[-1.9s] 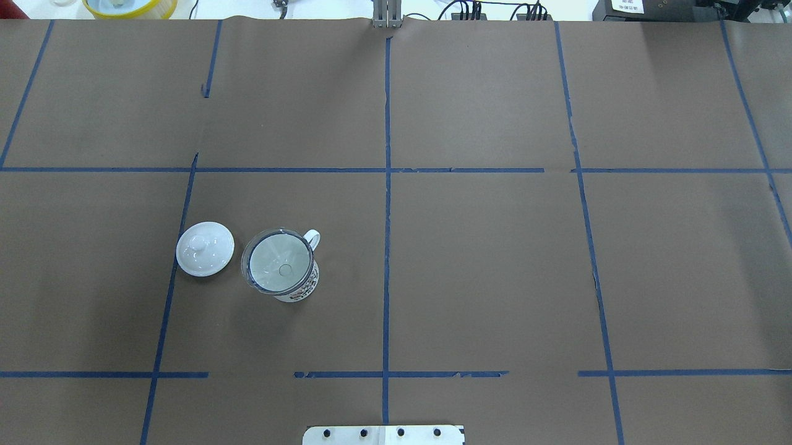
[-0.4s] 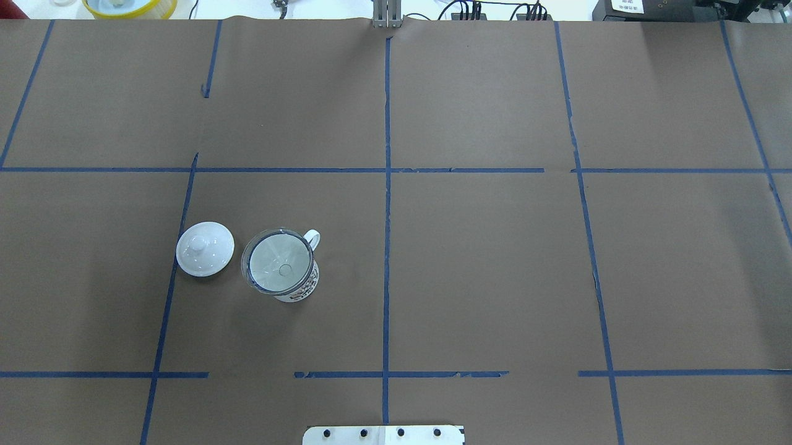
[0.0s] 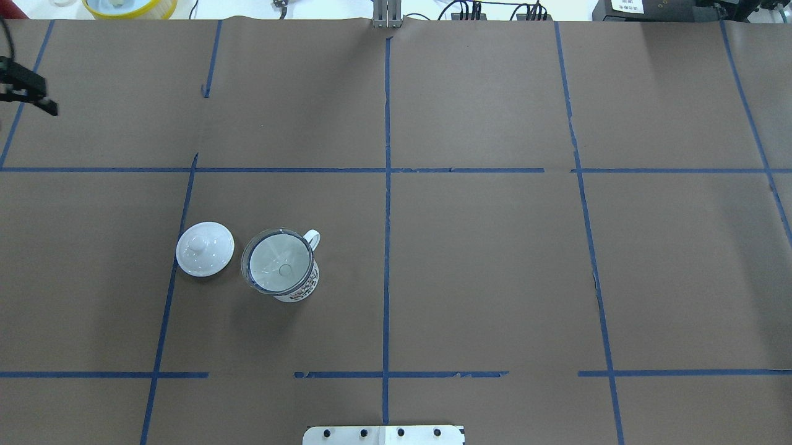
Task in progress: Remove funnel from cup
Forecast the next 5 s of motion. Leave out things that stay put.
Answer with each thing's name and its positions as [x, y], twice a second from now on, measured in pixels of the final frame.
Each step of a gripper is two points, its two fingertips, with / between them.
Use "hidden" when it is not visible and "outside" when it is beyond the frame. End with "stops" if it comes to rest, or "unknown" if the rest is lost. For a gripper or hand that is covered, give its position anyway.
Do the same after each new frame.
clear glass funnel: [278, 263] [278, 263] [279, 263] [280, 263] [279, 264] [274, 264] [245, 207] [245, 122] [264, 79] [266, 81] [272, 89]
robot's left gripper: outside/[52, 113] [164, 162]/[213, 137] [249, 220]/[298, 195] [279, 242]/[322, 221] [293, 252]/[317, 241] [299, 249]/[301, 248] [279, 193]/[281, 192] [273, 89]/[275, 87] [275, 51]/[276, 49] [270, 53]/[271, 51] [272, 62]/[274, 56]

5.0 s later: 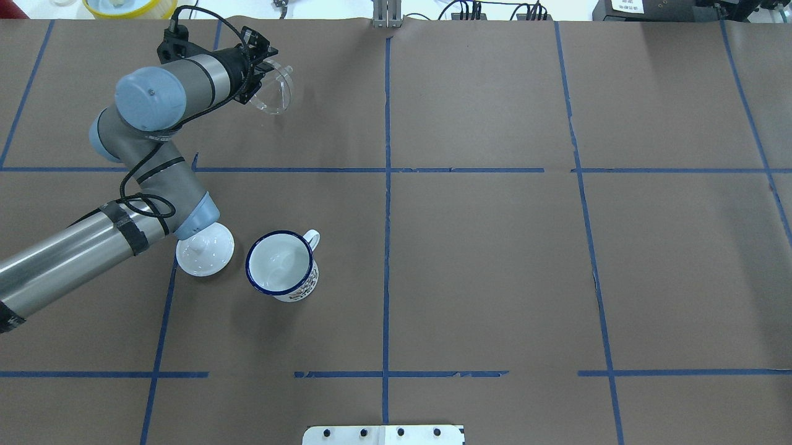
white round lid: [204, 248] [204, 248] [204, 248] [204, 248] [204, 248] [204, 248] [204, 248] [205, 249] [206, 249] [212, 248] [242, 234]
robot's left gripper: [272, 62]/[274, 56] [246, 106]/[258, 64] [203, 146]/[230, 106] [178, 198]/[220, 170] [174, 239]/[219, 218] [168, 252]/[214, 236] [168, 254]/[215, 238] [172, 253]/[216, 239] [185, 251]/[209, 243] [193, 246]/[211, 239] [201, 192]/[220, 182]

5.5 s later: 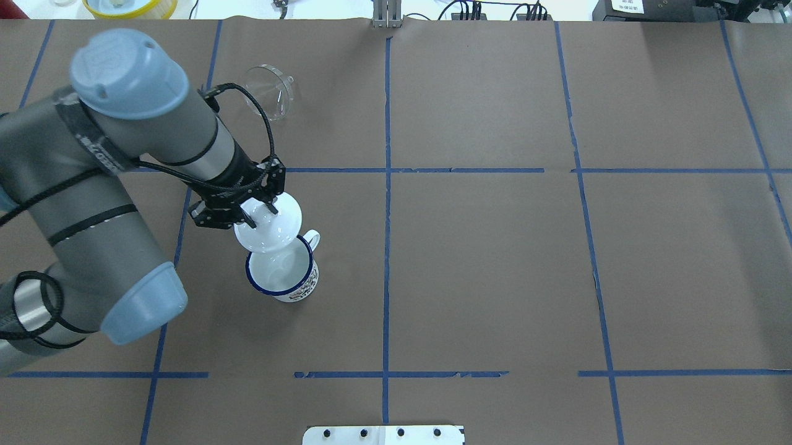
white round lid: [269, 221] [281, 245] [285, 258] [280, 261] stops
robot's left gripper: [251, 221]/[269, 210] [275, 253]/[293, 241] [271, 259]/[289, 248] [265, 260]/[283, 249] [265, 264]/[283, 253] [265, 266]/[283, 254] [252, 270]/[293, 245] [172, 186]/[227, 168] outside/[38, 95] outside outside

